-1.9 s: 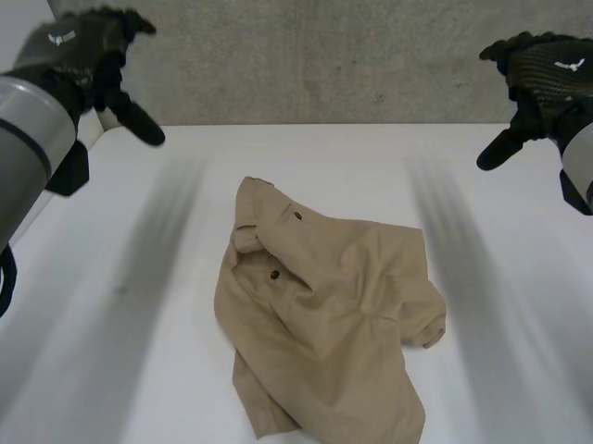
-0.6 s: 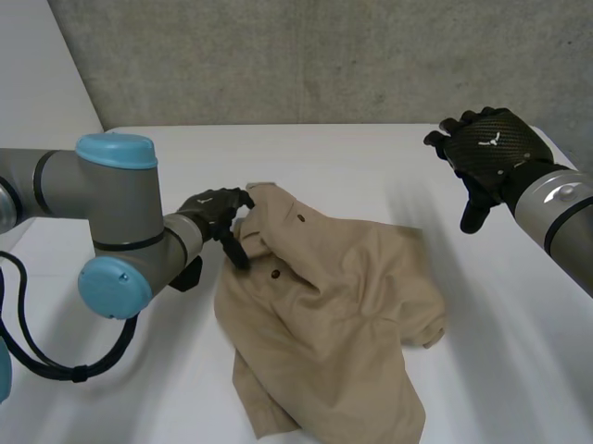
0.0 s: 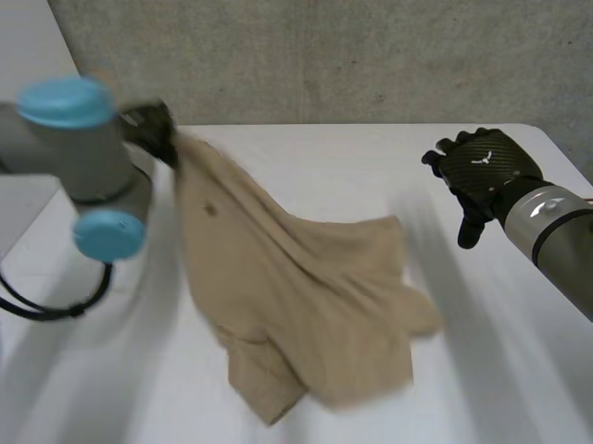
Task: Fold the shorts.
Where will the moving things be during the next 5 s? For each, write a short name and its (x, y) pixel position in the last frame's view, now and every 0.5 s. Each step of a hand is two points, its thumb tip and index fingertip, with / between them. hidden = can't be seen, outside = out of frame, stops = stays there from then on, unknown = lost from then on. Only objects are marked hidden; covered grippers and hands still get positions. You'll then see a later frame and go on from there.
khaki shorts: (288, 282) (251, 229) (286, 249) (282, 241) (279, 233) (280, 231) (288, 232) (296, 243) (301, 247) (302, 240) (311, 240)
left black-gloved robot hand: (174, 163)/(170, 141) (336, 235)/(356, 189) (321, 253)/(355, 156) (254, 284)/(281, 197) (187, 314)/(207, 238) (176, 327)/(192, 258) (190, 286)/(202, 252) (192, 328)/(205, 282) (206, 350)/(211, 286) (227, 309)/(218, 255) (202, 260)/(201, 226)
right black-gloved robot hand: (465, 243)/(425, 159) (474, 227)/(438, 140) (478, 217)/(445, 128) (423, 219)/(399, 157) (368, 220)/(353, 185) (353, 225)/(342, 200) (371, 210)/(360, 186) (382, 222)/(370, 197) (376, 233)/(364, 207) (364, 227)/(352, 201) (384, 226)/(369, 201)

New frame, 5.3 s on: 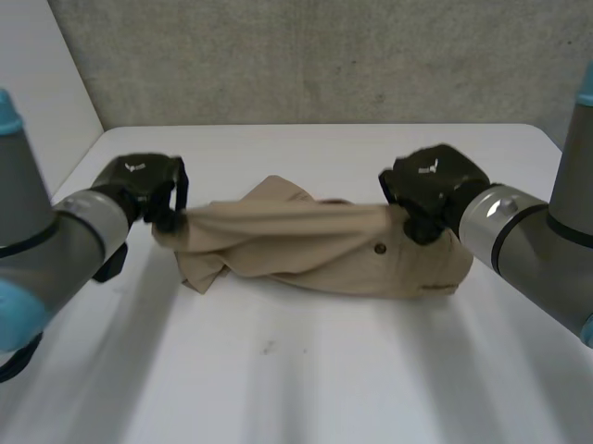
khaki shorts: (320, 243) (312, 207) (305, 171) (324, 240) (326, 249) (317, 214) (304, 171) (320, 233) (287, 65) (299, 158) (319, 269)
left black-gloved robot hand: (170, 227)/(180, 209) (178, 194)/(186, 179) (187, 161)/(193, 148) (191, 288)/(200, 269) (185, 306)/(195, 287) (149, 200)/(166, 184) (106, 66)/(131, 52) (176, 118)/(189, 103) outside (207, 261)/(214, 242) (152, 374)/(199, 324)
right black-gloved robot hand: (410, 228)/(392, 203) (413, 219)/(397, 193) (416, 210)/(401, 183) (446, 285)/(421, 232) (428, 309)/(402, 261) (458, 211)/(437, 171) (505, 83)/(491, 50) (439, 133)/(427, 108) (431, 78)/(423, 49) (414, 203)/(398, 177) (443, 330)/(421, 309)

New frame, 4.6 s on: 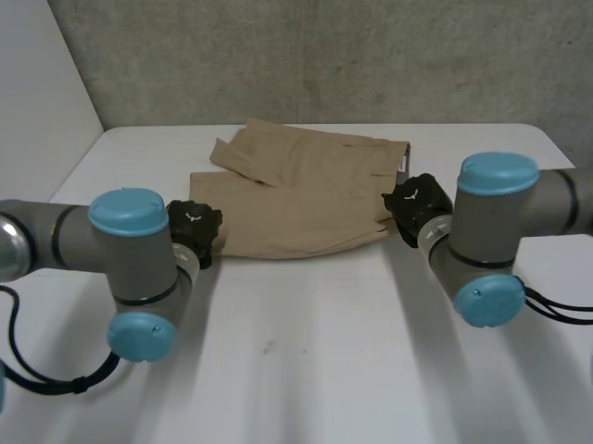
khaki shorts: (304, 193) (322, 288) (324, 289) (336, 260) (347, 232) (352, 220) (354, 222) (368, 226) (361, 235) (343, 238) (344, 240)
left black-gloved robot hand: (207, 261)/(214, 242) (138, 402)/(196, 345) (167, 374)/(208, 315) (203, 304)/(236, 255) (240, 234)/(263, 195) (269, 179)/(288, 123) (245, 215)/(262, 148) (218, 241)/(234, 162) (211, 207)/(226, 121) (269, 229)/(286, 154) (277, 219)/(297, 140)
right black-gloved robot hand: (409, 239)/(391, 214) (451, 353)/(429, 333) (455, 325)/(432, 299) (456, 276)/(440, 251) (457, 228)/(448, 203) (455, 187)/(450, 153) (467, 231)/(463, 203) (493, 249)/(486, 225) (403, 238)/(364, 197) (355, 249)/(325, 192) (403, 196)/(395, 119)

